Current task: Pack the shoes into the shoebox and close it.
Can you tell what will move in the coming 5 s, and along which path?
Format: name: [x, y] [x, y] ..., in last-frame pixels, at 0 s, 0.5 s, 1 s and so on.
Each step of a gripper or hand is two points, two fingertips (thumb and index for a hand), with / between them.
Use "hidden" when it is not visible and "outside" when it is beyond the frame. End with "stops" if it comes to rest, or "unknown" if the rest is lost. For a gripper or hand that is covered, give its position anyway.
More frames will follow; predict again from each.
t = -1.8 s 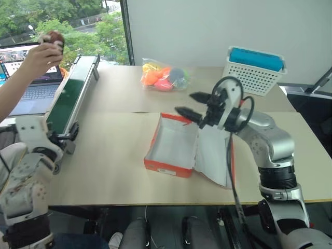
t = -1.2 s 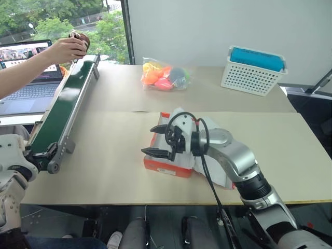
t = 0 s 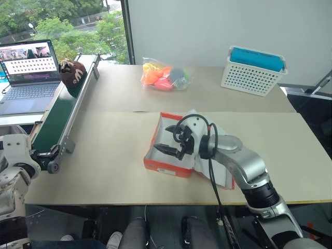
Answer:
brown baby shoe: [72, 74] [65, 88] [56, 104] [47, 120] [58, 118] [106, 104] [147, 105] [151, 103] [155, 102] [166, 106] [183, 114]
left gripper: [29, 143]/[58, 145] [28, 142]/[56, 144] [27, 141]/[55, 143] [26, 141]/[53, 142] [43, 126]/[67, 128] [95, 111]/[115, 114] [138, 113]/[156, 115] [142, 113]/[160, 115] [146, 113]/[163, 114] [146, 118]/[163, 121] [144, 128]/[162, 134]
right gripper: [153, 145]/[165, 129] [153, 149]/[165, 132] [152, 150]/[163, 133] [151, 150]/[162, 133] [151, 146]/[163, 129] [148, 121]/[158, 115] [144, 92]/[150, 100] [147, 93]/[153, 100] [151, 94]/[156, 100] [163, 101]/[167, 105] [180, 110]/[183, 113]

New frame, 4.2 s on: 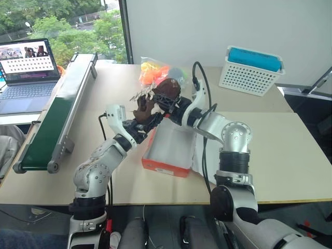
brown baby shoe: [156, 101] [173, 109] [190, 117] [192, 133] [192, 144] [191, 155] [183, 146] [181, 145] stops
brown baby shoe: hidden hidden hidden hidden hidden hidden hidden hidden [62, 50] [78, 61] [73, 73]
red shoebox with hinged lid: [190, 149] [190, 149] [190, 149] [193, 151] [197, 153] [201, 156] [192, 151] stops
left gripper: [146, 113]/[164, 114] [145, 122]/[163, 127] [144, 132]/[161, 140] [144, 136]/[162, 144] [145, 136]/[162, 145] [145, 136]/[162, 145] [139, 134]/[157, 142] [83, 129]/[105, 133] [24, 131]/[51, 132] [27, 138]/[55, 139] [30, 138]/[58, 140]
right gripper: [152, 95]/[157, 101] [170, 104]/[173, 109] [187, 113]/[190, 117] [190, 129]/[192, 132] [190, 140]/[192, 143] [190, 150]/[192, 153] [177, 127]/[182, 134] [164, 133]/[171, 128] [151, 149]/[160, 127] [147, 146]/[158, 128] [148, 141]/[160, 126]
human hand: outside outside outside outside outside outside outside outside [54, 54]/[66, 54] [44, 77]/[55, 75] [10, 132]/[22, 130]

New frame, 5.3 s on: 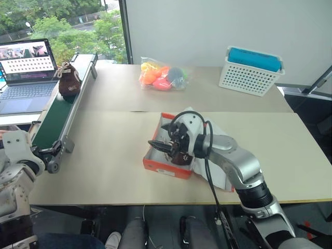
brown baby shoe: [69, 81] [62, 94] [54, 111] [51, 123] [65, 117] [87, 100] [122, 100] [153, 110] [143, 128] [141, 133] [140, 133]
left gripper: [32, 138]/[60, 141] [25, 140]/[53, 141] [29, 136]/[55, 139] [41, 134]/[63, 138] [60, 129]/[79, 131] [81, 116]/[99, 117] [114, 115]/[129, 117] [141, 120]/[154, 123] [146, 126]/[158, 131] [135, 130]/[147, 137] [119, 135]/[130, 145]
right gripper: [148, 142]/[160, 127] [149, 142]/[161, 127] [150, 141]/[163, 127] [151, 141]/[164, 126] [150, 128]/[163, 118] [147, 96]/[157, 99] [140, 85]/[151, 98] [135, 88]/[145, 103] [161, 78]/[170, 95] [170, 91]/[179, 106] [172, 98]/[181, 112]
human hand: [3, 136]/[10, 132] [2, 129]/[8, 127] outside outside outside outside outside outside outside outside outside

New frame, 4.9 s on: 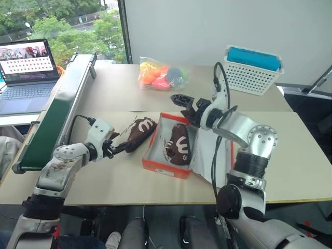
brown baby shoe: [140, 133] [140, 133] [145, 127] [145, 127] [143, 121] [130, 101] [132, 98] [135, 100] [137, 103] [142, 103] [159, 103]
left gripper: [119, 133]/[131, 143] [118, 140]/[126, 151] [126, 139]/[133, 145] [134, 134]/[140, 142] [133, 132]/[138, 137] [120, 120]/[125, 123] [120, 119]/[126, 122] [123, 121]/[129, 125] [125, 122]/[131, 126] [126, 122]/[135, 126] [121, 119]/[139, 128]
right gripper: [171, 97]/[181, 112] [175, 100]/[184, 115] [182, 95]/[190, 110] [181, 94]/[190, 109] [181, 93]/[190, 108] [174, 91]/[184, 105] [142, 110]/[155, 123] [134, 102]/[148, 116] [138, 97]/[149, 108] [146, 98]/[151, 102] [165, 97]/[169, 100]

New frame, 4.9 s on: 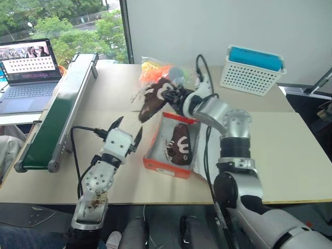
brown baby shoe: [179, 145] [179, 145] [179, 145] [175, 145] [170, 146] [172, 148] [177, 146] [183, 145] [184, 144] stops
brown baby shoe: [156, 99] [174, 117] [170, 135] [161, 144] [154, 148] [156, 149] [161, 147] [166, 144] stops
red shoebox with hinged lid: [190, 150] [190, 150] [190, 150] [187, 149] [183, 149] [184, 151] [189, 150] [193, 149] [195, 147] [196, 145] [198, 142]
left gripper: [123, 116]/[142, 126] [110, 131]/[127, 134] [112, 131]/[127, 135] [114, 132]/[130, 135] [117, 132]/[133, 136] [121, 131]/[136, 136] [127, 131]/[141, 138] [133, 131]/[146, 140] [135, 133]/[146, 145] [138, 139]/[145, 154] [140, 144]/[145, 161]
right gripper: [162, 94]/[165, 98] [178, 108]/[181, 112] [174, 127]/[177, 130] [163, 137]/[166, 140] [155, 140]/[159, 143] [160, 136]/[163, 138] [172, 120]/[175, 122] [184, 105]/[186, 106] [202, 122]/[205, 123] [212, 147]/[215, 147] [227, 163]/[231, 162]

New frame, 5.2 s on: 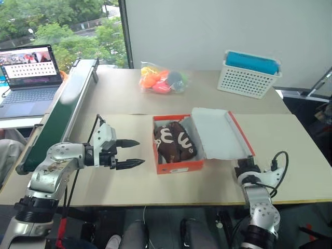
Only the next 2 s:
red shoebox with hinged lid: [200, 140] [177, 139] [178, 142] stops
left gripper: [140, 144]/[145, 161] [135, 144]/[143, 160] [132, 144]/[141, 159] [124, 139]/[136, 150] [95, 137]/[112, 140]
right gripper: [241, 155]/[245, 154] [204, 128]/[207, 126] [163, 122]/[165, 121] [162, 135]/[165, 133] [223, 142]/[223, 134]
human hand: [1, 131]/[3, 136] [5, 131]/[8, 136] [3, 128]/[6, 133] [5, 130]/[8, 135] [25, 173]/[14, 125]

